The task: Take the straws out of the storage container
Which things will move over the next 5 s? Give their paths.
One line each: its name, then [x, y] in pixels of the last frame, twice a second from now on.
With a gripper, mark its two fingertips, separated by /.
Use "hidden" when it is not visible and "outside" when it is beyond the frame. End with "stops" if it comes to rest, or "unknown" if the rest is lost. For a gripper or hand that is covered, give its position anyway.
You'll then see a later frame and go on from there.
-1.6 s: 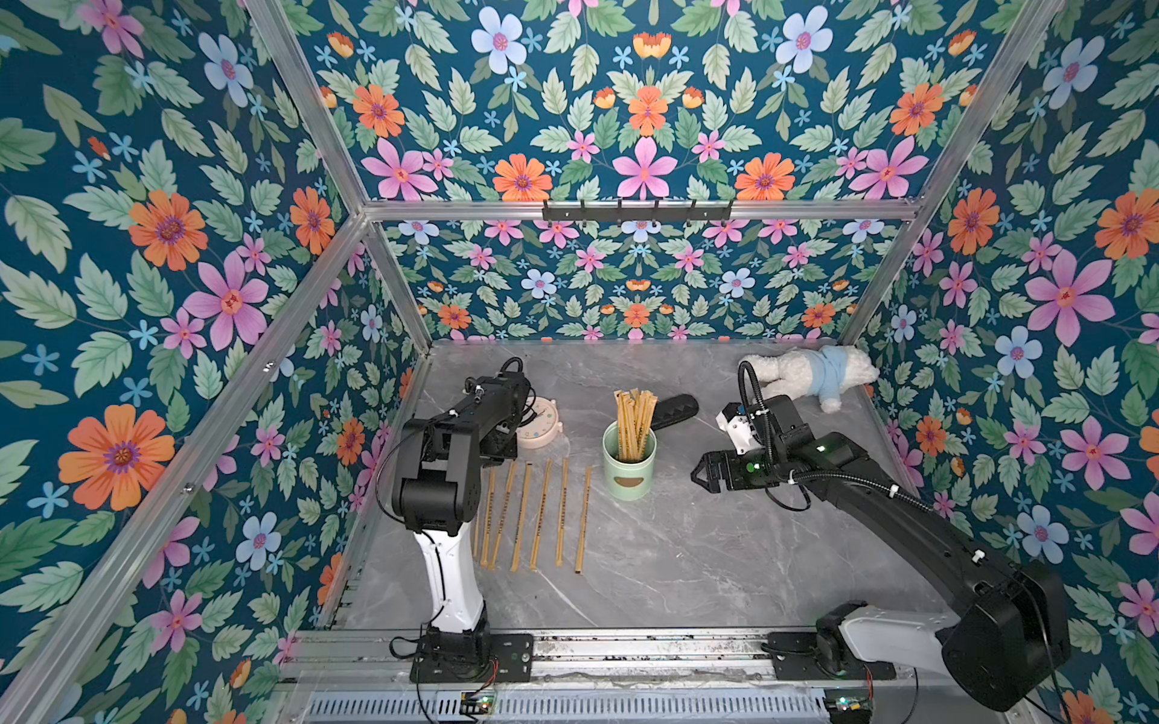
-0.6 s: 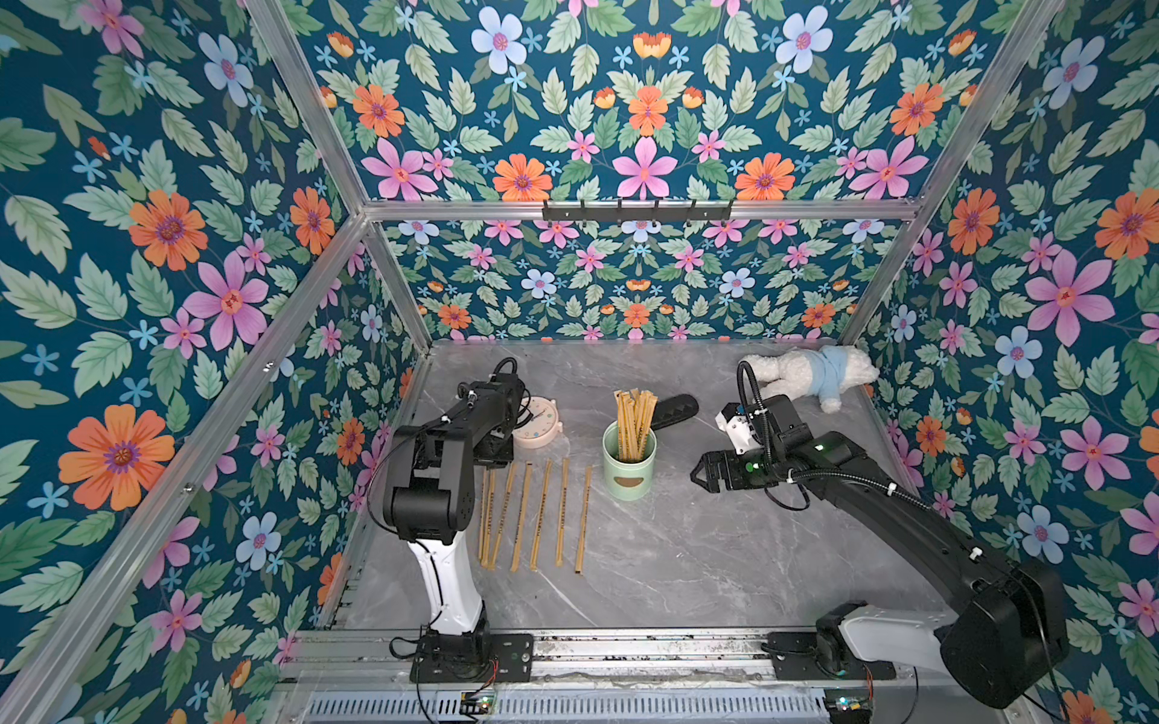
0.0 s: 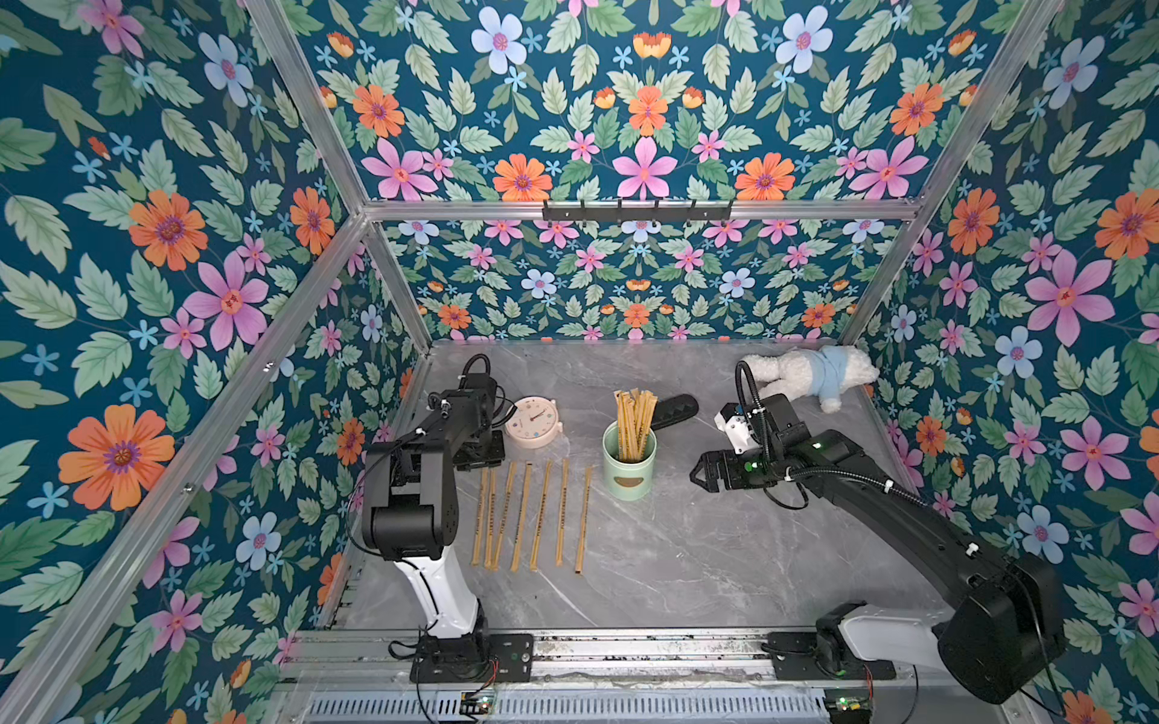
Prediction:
left gripper: [471, 467]/[487, 467] [540, 453]/[547, 445] [602, 442]/[603, 428] [634, 440]/[641, 429] [633, 438]/[644, 432] [633, 434]/[642, 430] [633, 431]/[640, 428] [633, 428]/[639, 427] [630, 425]/[636, 424] [627, 422]/[633, 421] [623, 408]/[629, 406]

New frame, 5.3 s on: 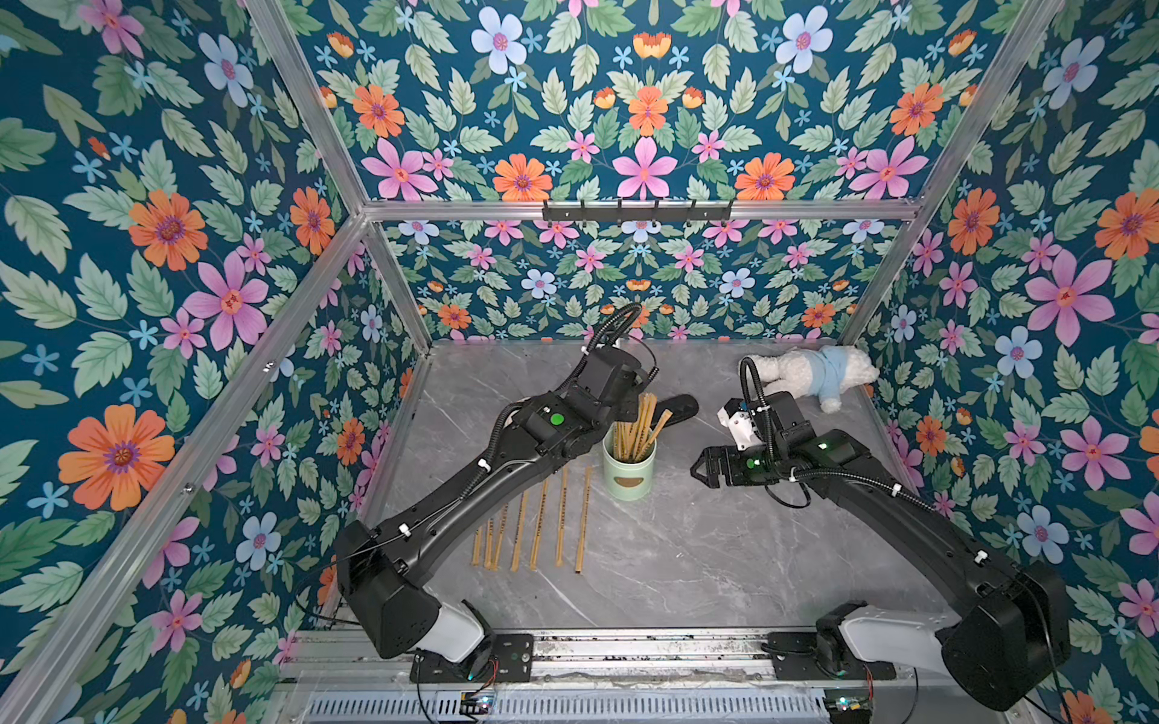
tan paper-wrapped straw: [623, 418] [585, 375] [487, 422] hidden hidden hidden hidden [462, 509] stops
left gripper: [621, 398]/[627, 396] [583, 367]/[589, 367] [485, 393]/[491, 393] [473, 430]/[479, 430] [469, 447]/[474, 447] [467, 457]/[473, 457] [466, 461]/[475, 461] [462, 453]/[479, 453] [477, 437]/[490, 433] [529, 434]/[533, 418] [589, 442]/[596, 416]
right gripper: [690, 474]/[690, 469] [690, 472]/[690, 467] [690, 472]/[690, 467] [689, 472]/[689, 467] [687, 472]/[687, 467] [686, 473]/[686, 468] [686, 474]/[686, 469] [685, 474]/[685, 469] [692, 472]/[692, 466] [705, 465]/[705, 459] [672, 460]/[672, 453]

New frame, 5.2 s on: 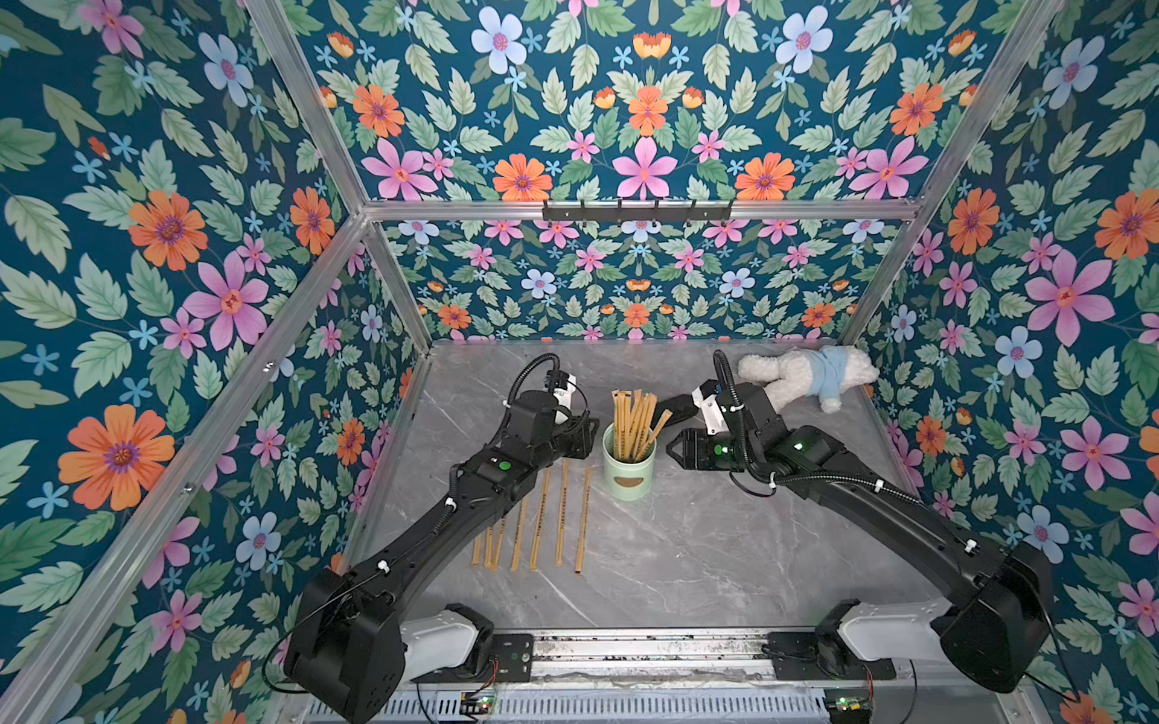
tan paper-wrapped straw: [645, 445] [645, 445] [645, 445] [641, 442] [639, 442] [641, 436] [663, 457] [686, 478] [708, 500] [702, 510] [699, 516]
right gripper: [666, 453]/[666, 445] [658, 446]/[659, 437] [650, 440]/[652, 429] [648, 433]/[650, 425] [648, 425]/[648, 422] [648, 416]/[648, 413] [667, 428]/[669, 426] [686, 440]/[689, 439] [704, 453]/[710, 453] [698, 468]/[704, 468] [694, 472]/[704, 472]

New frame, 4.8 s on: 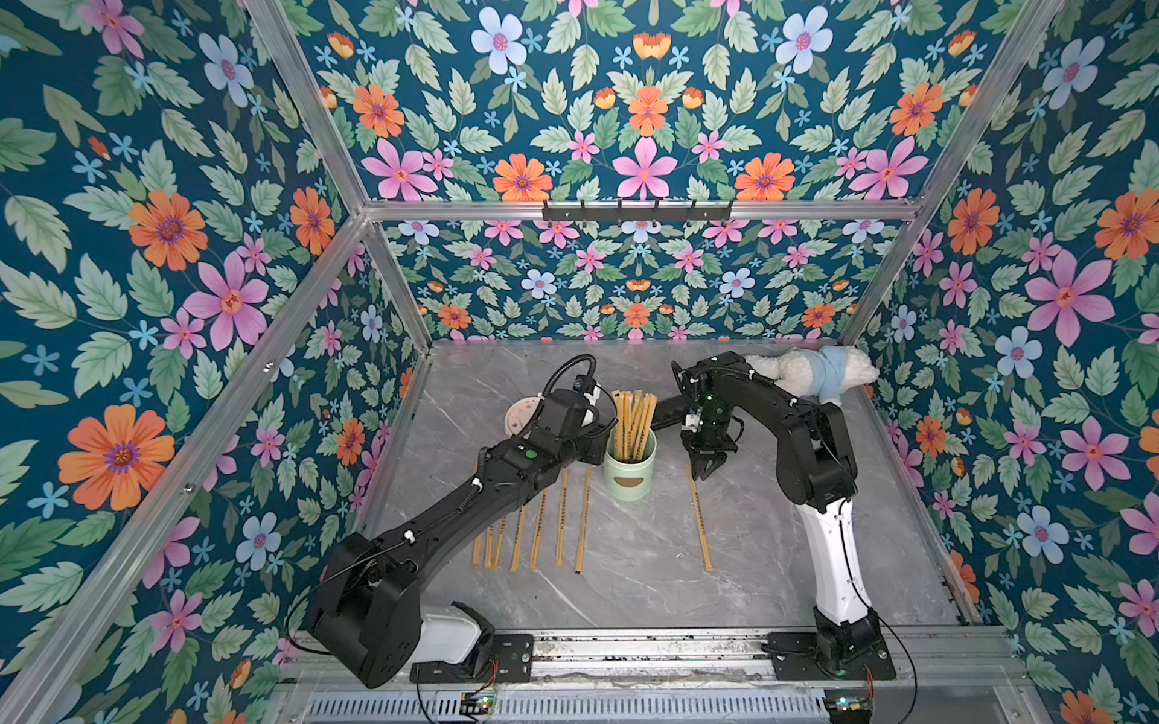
tan paper-wrapped straw: [639, 436] [639, 436] [639, 436] [639, 436] [639, 436] [639, 436] [639, 436] [640, 436] [644, 433] [651, 428] [667, 418]
right gripper: [694, 478]/[701, 478] [688, 464]/[698, 462] [662, 457]/[662, 446] [650, 442]/[652, 429] [647, 427]/[649, 416] [641, 424]/[645, 416] [643, 420]/[645, 414] [646, 419]/[648, 414] [651, 413]/[653, 410] [659, 404]/[660, 401] [677, 396]/[679, 393]

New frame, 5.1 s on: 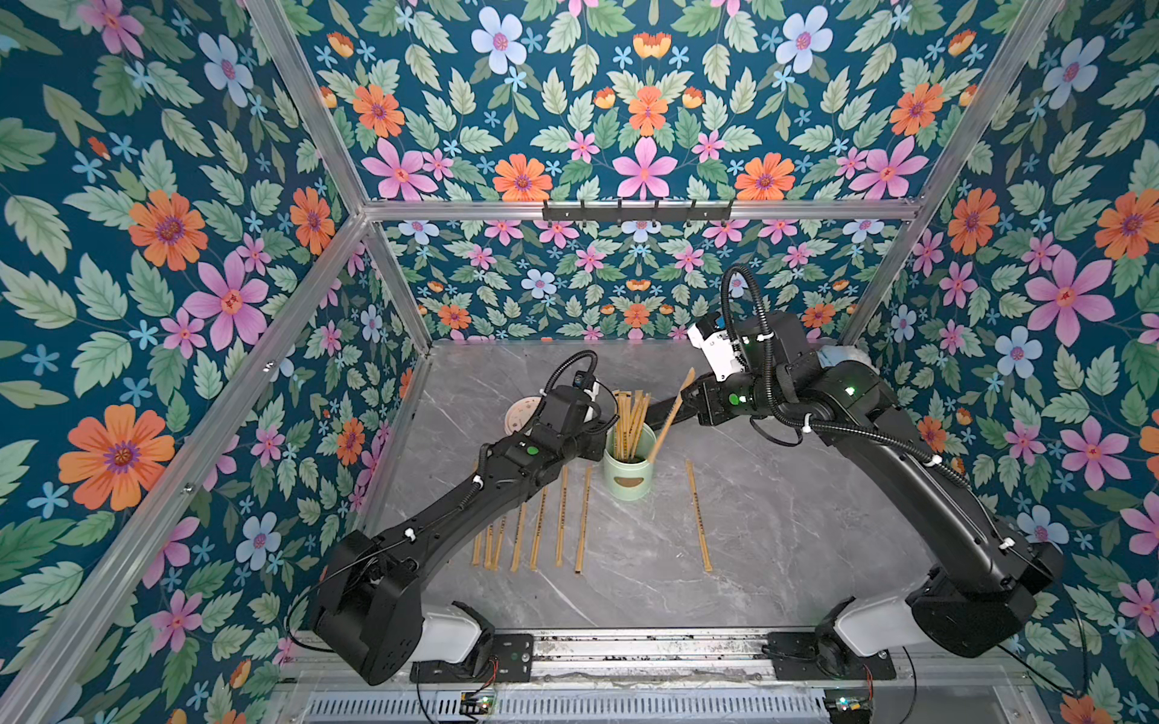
tan paper-wrapped straw: [670, 416] [699, 440] [715, 493] [718, 525] [715, 523] stops
right gripper: [681, 395]/[683, 391] [703, 416]/[705, 413] [710, 456]/[715, 456] [707, 478]/[713, 478] [704, 480]/[710, 480] [700, 474]/[706, 474] [700, 471]/[709, 471] [695, 465]/[705, 461] [674, 456]/[676, 444] [652, 433]/[654, 420] [643, 425]/[647, 414]

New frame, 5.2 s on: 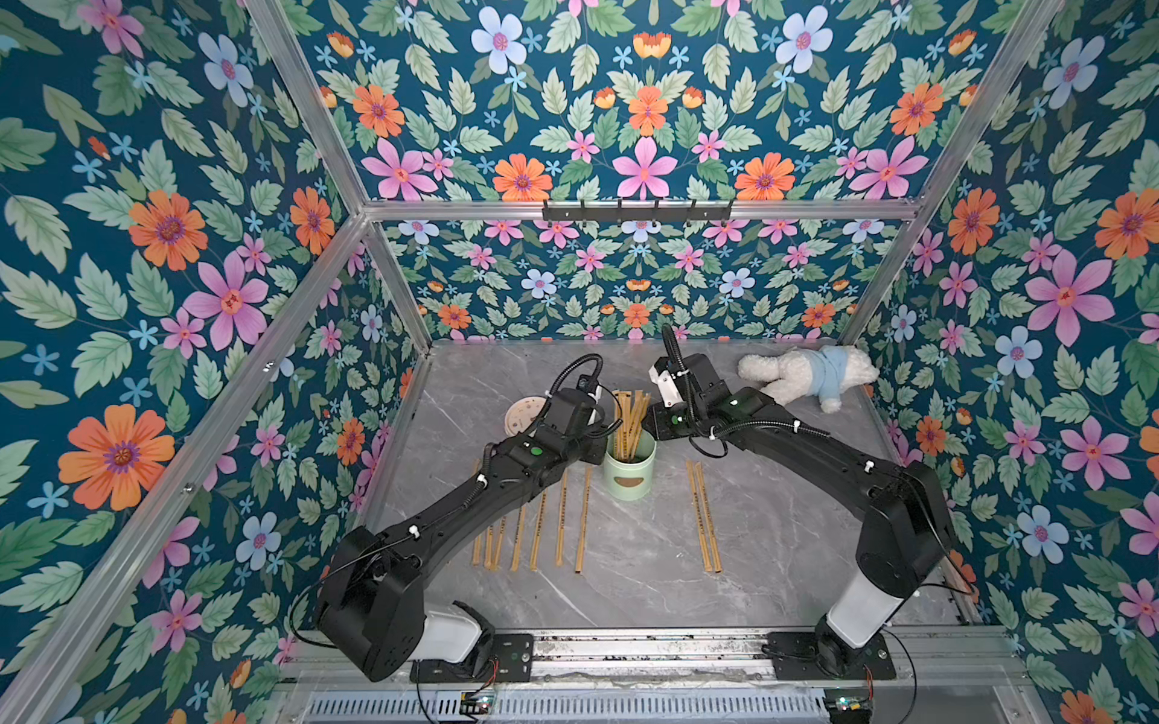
tan paper-wrapped straw: [634, 436] [634, 436] [634, 436] [641, 436] [656, 420] [692, 421] [736, 498] [730, 520] [724, 523] stops
right gripper: [641, 425]/[645, 414] [638, 424]/[641, 416] [639, 422]/[641, 418] [646, 418]/[648, 415] [661, 400]/[663, 396] [697, 398]/[699, 395] [728, 465]/[733, 465] [719, 479]/[725, 479] [713, 485]/[719, 485] stops

